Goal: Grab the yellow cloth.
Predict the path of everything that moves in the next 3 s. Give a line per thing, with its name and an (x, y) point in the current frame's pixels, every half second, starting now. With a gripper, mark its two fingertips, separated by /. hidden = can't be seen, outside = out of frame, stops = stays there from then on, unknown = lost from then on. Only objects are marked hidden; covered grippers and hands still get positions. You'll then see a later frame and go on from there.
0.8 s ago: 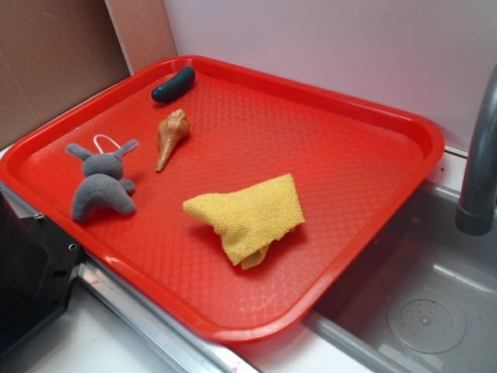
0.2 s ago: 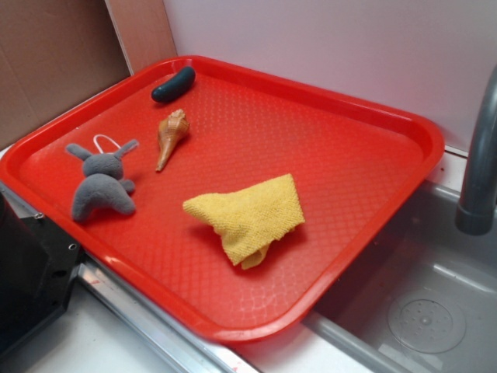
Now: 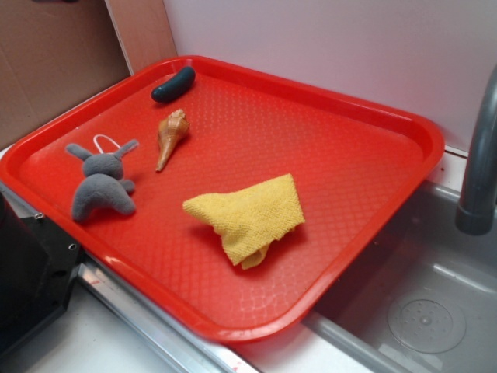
yellow cloth: (250, 217) (250, 217) (250, 217) (251, 219) (252, 221) (250, 218) (250, 199)
robot's right gripper: outside/(66, 4) (87, 99)/(172, 87) (156, 225)/(237, 204) (200, 272)/(271, 240) (228, 277)/(288, 241) (259, 246)/(289, 228) (262, 229)/(279, 222)

